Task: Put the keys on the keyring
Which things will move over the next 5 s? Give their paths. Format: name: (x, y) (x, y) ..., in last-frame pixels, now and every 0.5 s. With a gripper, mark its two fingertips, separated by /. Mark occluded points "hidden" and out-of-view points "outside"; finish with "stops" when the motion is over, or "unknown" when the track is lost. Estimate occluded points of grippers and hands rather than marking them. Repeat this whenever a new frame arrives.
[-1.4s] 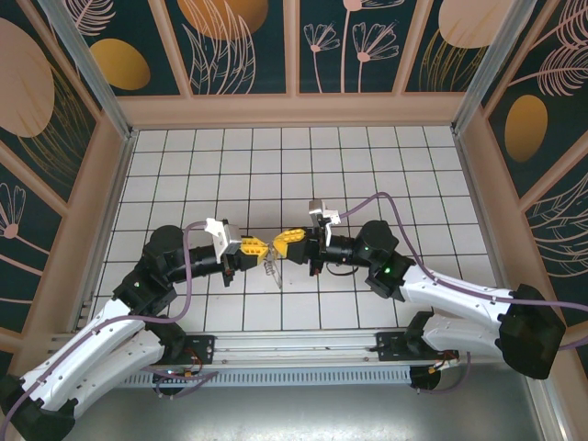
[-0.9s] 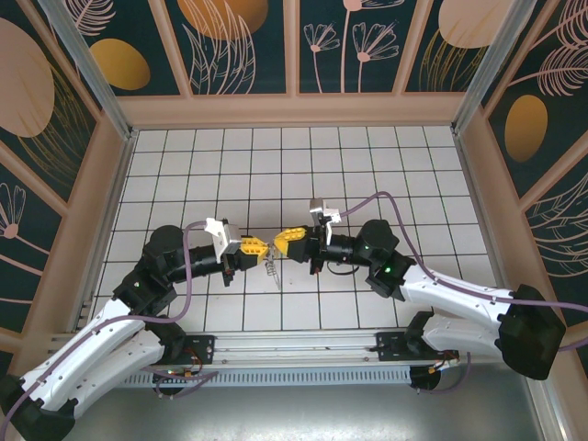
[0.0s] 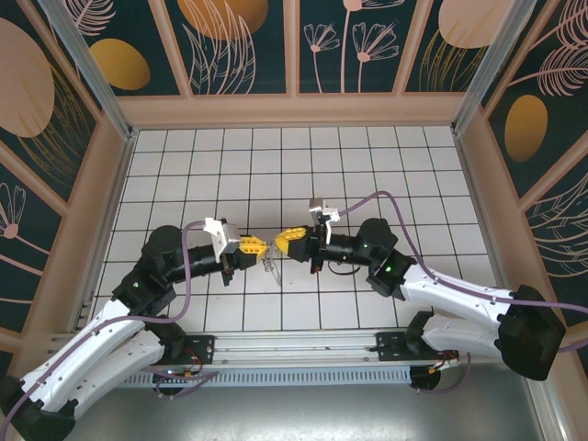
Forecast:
metal keyring holder with rings: (272, 265) (272, 265) (272, 266) (275, 271) (278, 275) (277, 274) (275, 271) (275, 269) (275, 269) (268, 273) (266, 276)
robot's right gripper: (278, 239)/(278, 239) (277, 240)/(277, 240) (278, 247)/(281, 239) (289, 255)/(291, 239) (284, 259)/(284, 248) (279, 257)/(278, 250) (277, 255)/(277, 255) (273, 245)/(273, 245) (273, 250)/(273, 250) (276, 258)/(276, 252) (277, 256)/(277, 253)

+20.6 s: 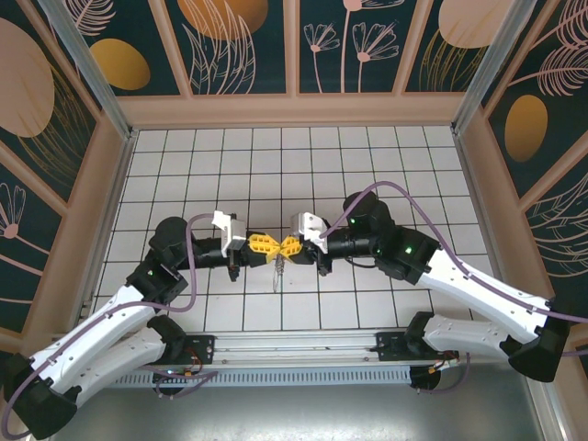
yellow-headed key: (270, 255) (273, 253) (272, 254) (272, 253) (272, 253) (274, 253) (279, 253) stops

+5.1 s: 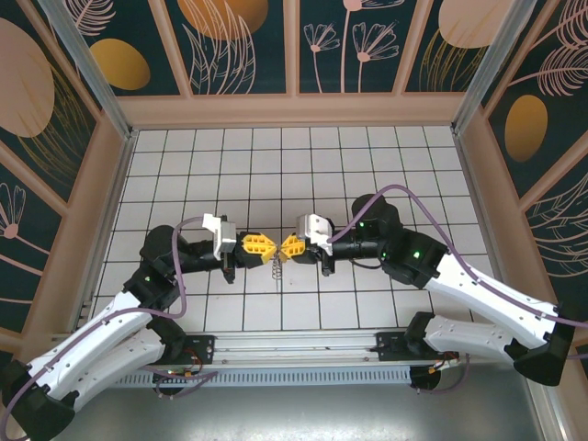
metal keyring holder with rings: (277, 269) (265, 273) (265, 277) (282, 279) (266, 277) (255, 277) (249, 276) (249, 275) (262, 272) (281, 269) (281, 266)
yellow-headed key: (282, 256) (278, 259) (277, 262) (280, 267) (277, 265) (273, 265) (268, 265) (267, 263) (276, 259) (280, 257) (281, 255)
robot's right gripper: (283, 250)/(283, 250) (279, 252)/(279, 252) (277, 257)/(277, 257) (281, 260)/(281, 260) (277, 260)/(277, 260) (275, 260)/(275, 260) (270, 260)/(270, 260) (268, 259)/(267, 250) (276, 251)/(276, 242) (275, 250)/(275, 247) (277, 245)/(277, 245)

